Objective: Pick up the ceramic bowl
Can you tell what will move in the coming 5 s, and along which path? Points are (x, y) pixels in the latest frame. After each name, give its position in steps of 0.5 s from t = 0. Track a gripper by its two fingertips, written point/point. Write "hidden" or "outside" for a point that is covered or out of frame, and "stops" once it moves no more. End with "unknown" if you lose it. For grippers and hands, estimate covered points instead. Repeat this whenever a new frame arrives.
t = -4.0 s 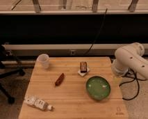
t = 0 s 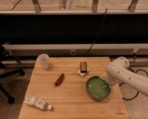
green ceramic bowl: (98, 88) (98, 88) (98, 88) (98, 88) (98, 88) (98, 87) (98, 85) (98, 84) (97, 83) (97, 82) (97, 81)
robot's right gripper: (112, 92)/(100, 79) (113, 93)/(100, 80) (114, 94)/(100, 83) (115, 99)/(101, 87) (113, 101)/(103, 91) (109, 98)/(106, 96) (109, 94)/(108, 93) (108, 92)/(107, 91) (107, 90)/(107, 89) (107, 88)/(106, 87) (107, 86)/(106, 86)

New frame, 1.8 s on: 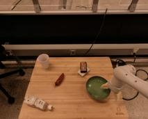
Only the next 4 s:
green ceramic bowl: (98, 88) (98, 88) (98, 86) (98, 84) (98, 83) (97, 82) (97, 82) (97, 81) (97, 80)
robot's right gripper: (115, 101)/(101, 89) (110, 99)/(105, 94) (108, 95)/(107, 94) (108, 92)/(107, 91) (107, 90)/(107, 90) (107, 88)/(106, 88) (107, 87)/(106, 86) (107, 86)/(106, 85) (107, 85)/(106, 84)

